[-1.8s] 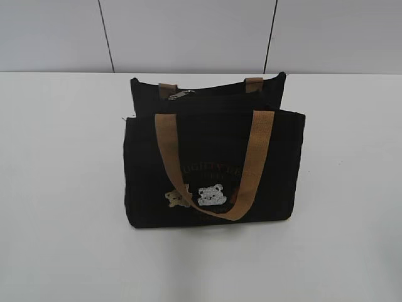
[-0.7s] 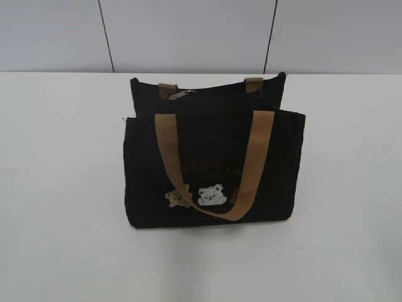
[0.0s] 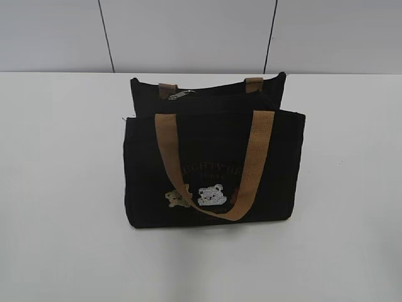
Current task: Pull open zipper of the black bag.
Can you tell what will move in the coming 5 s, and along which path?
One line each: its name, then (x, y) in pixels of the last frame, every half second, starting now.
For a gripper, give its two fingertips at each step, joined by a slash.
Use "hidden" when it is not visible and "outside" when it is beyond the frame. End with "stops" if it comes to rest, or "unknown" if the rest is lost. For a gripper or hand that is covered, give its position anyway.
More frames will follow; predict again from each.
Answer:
robot's left gripper: outside outside outside (52, 85)/(63, 104) (93, 64)/(99, 84) (130, 73)/(131, 91) (136, 82)/(137, 100) (145, 87)/(145, 97) (145, 92)/(145, 94) stops
robot's right gripper: outside outside outside outside outside outside (190, 45)/(187, 25) (183, 60)/(181, 43) (182, 81)/(180, 65) (181, 99)/(174, 82) (180, 107)/(173, 90)

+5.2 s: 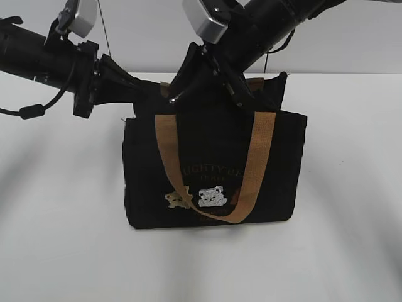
black tote bag with brown handles: (214, 154) (216, 152) (217, 152) (219, 149) (221, 147) (223, 145) (224, 147) (226, 149) stops
metal zipper pull: (182, 95) (183, 90) (185, 89) (213, 82) (241, 75) (268, 68) (281, 74) (292, 80) hidden hidden hidden
robot's left gripper: (145, 93)/(145, 95) (146, 93)/(146, 95) (146, 93)/(146, 95) (148, 94)/(148, 97) (147, 95)/(147, 98) (147, 95)/(147, 97) (146, 95)/(146, 97) (145, 93)/(145, 98) (101, 39)/(116, 55) outside/(8, 49) outside
robot's right gripper: (179, 106)/(174, 92) (184, 93)/(183, 90) (186, 93)/(187, 91) (203, 89)/(203, 89) (226, 93)/(226, 93) (251, 70)/(251, 70) (288, 62)/(288, 62) (283, 62)/(287, 58) (288, 34)/(306, 20) outside outside

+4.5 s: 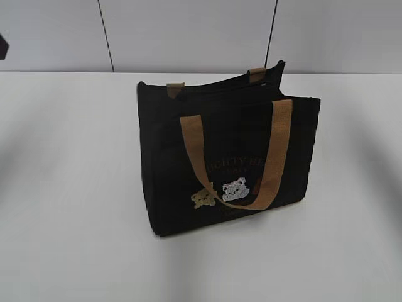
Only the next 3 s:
robot's left gripper: outside/(4, 51) outside outside stops

